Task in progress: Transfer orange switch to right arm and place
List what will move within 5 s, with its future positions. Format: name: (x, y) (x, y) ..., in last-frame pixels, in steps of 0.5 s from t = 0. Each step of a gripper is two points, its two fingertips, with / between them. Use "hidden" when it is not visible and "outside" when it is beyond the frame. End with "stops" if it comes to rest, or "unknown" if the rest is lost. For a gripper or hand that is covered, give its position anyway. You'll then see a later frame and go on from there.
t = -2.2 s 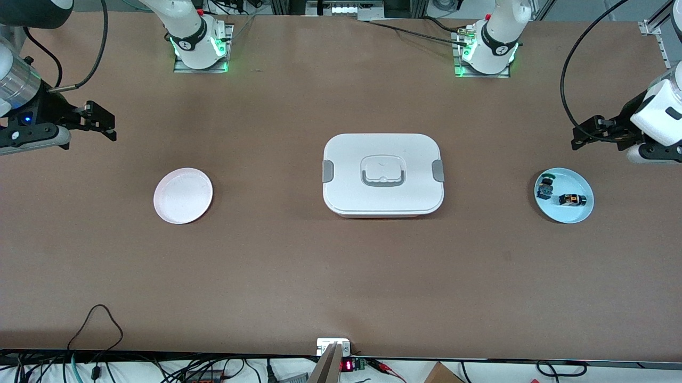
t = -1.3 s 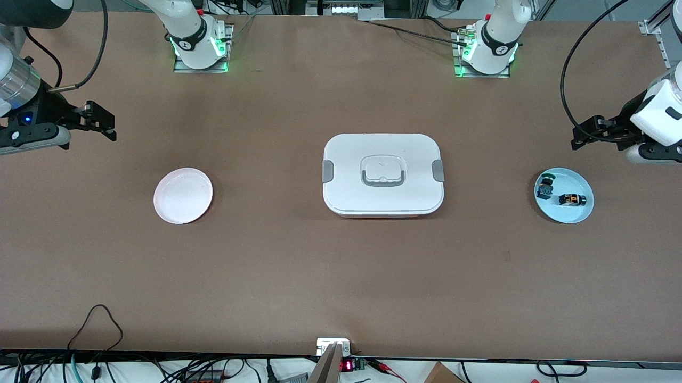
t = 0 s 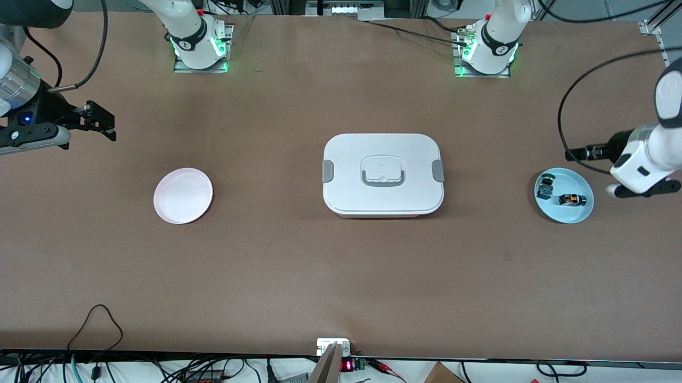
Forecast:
orange and black switch: (572, 200) (572, 200) (572, 200) (571, 199) (571, 198) (570, 198) (570, 198) (571, 197) (570, 197) (571, 193) (571, 183)
robot's left gripper: (567, 156)/(603, 151) (570, 189)/(602, 190) (562, 194)/(591, 194) (557, 199)/(586, 199) (559, 200)/(587, 201) (558, 202)/(586, 202) (558, 202)/(587, 203) (562, 202)/(591, 204) (559, 200)/(587, 203) (561, 198)/(582, 201) (563, 186)/(585, 191)

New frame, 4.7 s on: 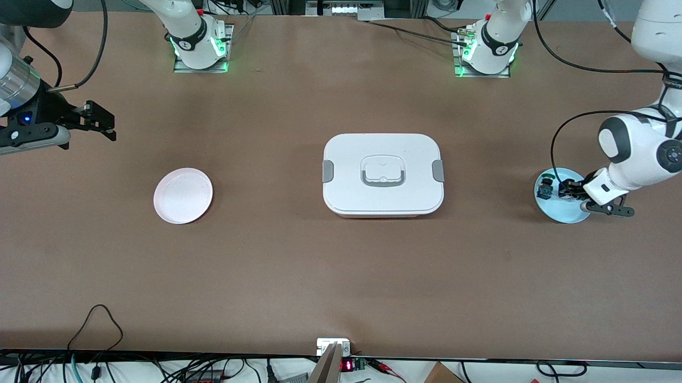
orange and black switch: (572, 191) (566, 175) (524, 154) (470, 154) (415, 157) (374, 162) (354, 163) (348, 164) (344, 160) (337, 155) (331, 150)
robot's left gripper: (561, 193)/(582, 197) (559, 176)/(580, 185) (513, 148)/(527, 163) (466, 141)/(465, 164) (413, 141)/(408, 169) (366, 147)/(364, 178) (346, 150)/(345, 183) (344, 150)/(344, 182) (341, 148)/(340, 180) (329, 145)/(328, 175) (326, 141)/(324, 171)
robot's right gripper: (69, 145)/(112, 138) (69, 145)/(112, 138) (69, 145)/(112, 138) (70, 148)/(113, 140) (102, 144)/(140, 133) (173, 125)/(191, 109) (231, 125)/(233, 108) (294, 134)/(294, 122) (324, 137)/(324, 129) (339, 140)/(342, 133) (345, 145)/(349, 138)

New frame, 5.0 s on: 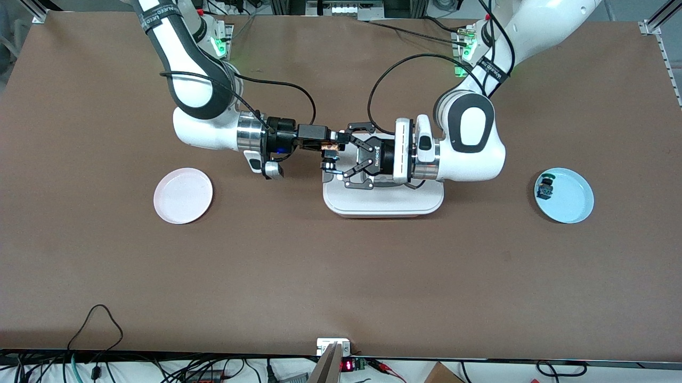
orange and black switch: (330, 150) (330, 149) (330, 149) (325, 149) (321, 150) (262, 151) (195, 139) (157, 141) (149, 152) (149, 166) (162, 186)
robot's left gripper: (326, 140)/(324, 171) (325, 138)/(323, 166) (326, 138)/(324, 167) (325, 137)/(323, 166) (329, 133)/(326, 171) (351, 129)/(345, 169) (386, 119)/(375, 158) (412, 106)/(409, 143) (462, 124)/(479, 156) (542, 168)/(579, 174) (572, 153)/(615, 153)
robot's right gripper: (345, 145)/(349, 138) (337, 152)/(340, 146) (337, 154)/(339, 151) (339, 154)/(340, 151) (333, 153)/(333, 151) (278, 156)/(278, 153) (204, 141)/(201, 137) (166, 144)/(171, 140) (145, 159)/(156, 158) (145, 168)/(157, 168) (161, 189)/(172, 190)

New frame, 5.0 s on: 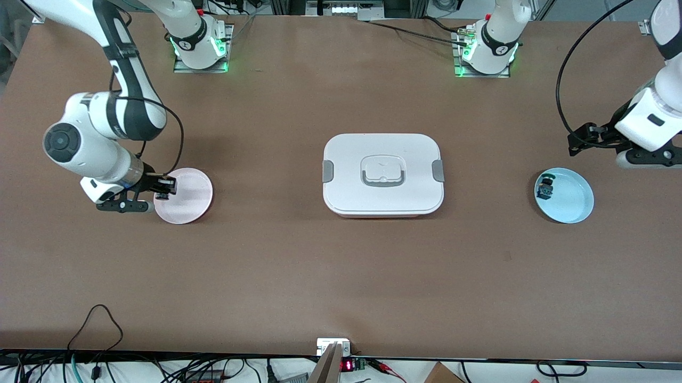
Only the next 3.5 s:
orange and black switch: (163, 187) (173, 196) (178, 200) stops
robot's right gripper: (162, 190)/(173, 190) (170, 199)/(180, 199) (176, 201)/(186, 201) (170, 203)/(183, 203) (155, 200)/(183, 201) (128, 171)/(162, 169) (76, 130)/(118, 124) (78, 133)/(120, 128)

